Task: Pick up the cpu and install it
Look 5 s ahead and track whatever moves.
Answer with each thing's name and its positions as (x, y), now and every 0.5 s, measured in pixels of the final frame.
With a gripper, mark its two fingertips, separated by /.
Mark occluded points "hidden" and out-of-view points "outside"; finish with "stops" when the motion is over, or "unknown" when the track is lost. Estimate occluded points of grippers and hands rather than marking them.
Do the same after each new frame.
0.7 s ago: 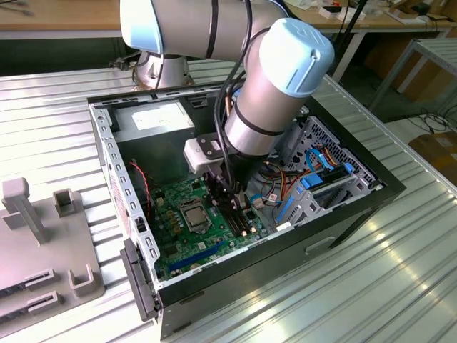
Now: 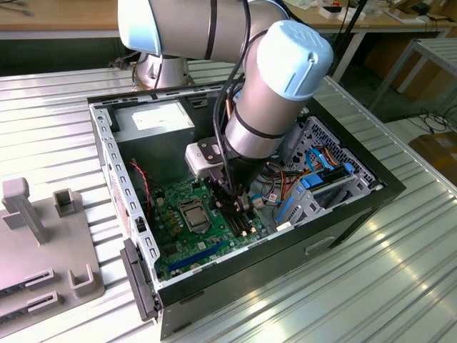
gripper: (215, 207)/(216, 207) (217, 206)/(217, 207) (213, 208)/(213, 208) (214, 209)/(214, 209) (215, 209)/(216, 209) (216, 210)/(216, 210) (215, 211)/(216, 211) (215, 213)/(215, 213) (215, 214)/(215, 215) stops

